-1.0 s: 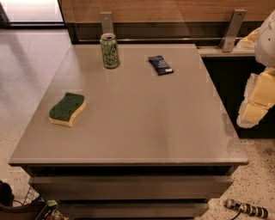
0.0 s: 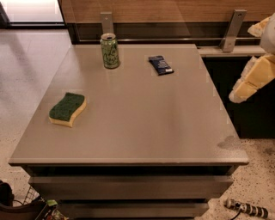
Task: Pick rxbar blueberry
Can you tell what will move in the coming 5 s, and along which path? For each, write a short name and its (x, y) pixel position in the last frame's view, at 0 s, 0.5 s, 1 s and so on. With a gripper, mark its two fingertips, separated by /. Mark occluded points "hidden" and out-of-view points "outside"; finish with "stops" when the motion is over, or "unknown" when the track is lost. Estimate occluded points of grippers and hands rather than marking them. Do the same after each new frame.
robot gripper: (232, 99)/(249, 31) (217, 86)/(227, 42) (203, 73)/(205, 53) (189, 65)/(187, 60) (178, 67)/(176, 63) (167, 68)/(166, 64) (158, 69)/(157, 65) (152, 70)/(151, 66) (152, 73)/(153, 69) (150, 73)/(151, 69) (151, 70)/(153, 66)

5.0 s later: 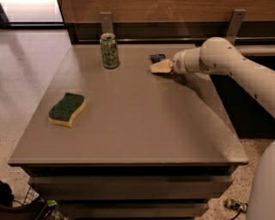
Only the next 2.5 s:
dark blue snack bar: (160, 64) (162, 61) (164, 60) (165, 56) (163, 47) (159, 41)
robot gripper: (151, 70)/(153, 66) (156, 66)/(160, 62) (161, 64)/(166, 59) (163, 60)/(167, 55) (162, 52)/(167, 46) (160, 47)/(165, 40)

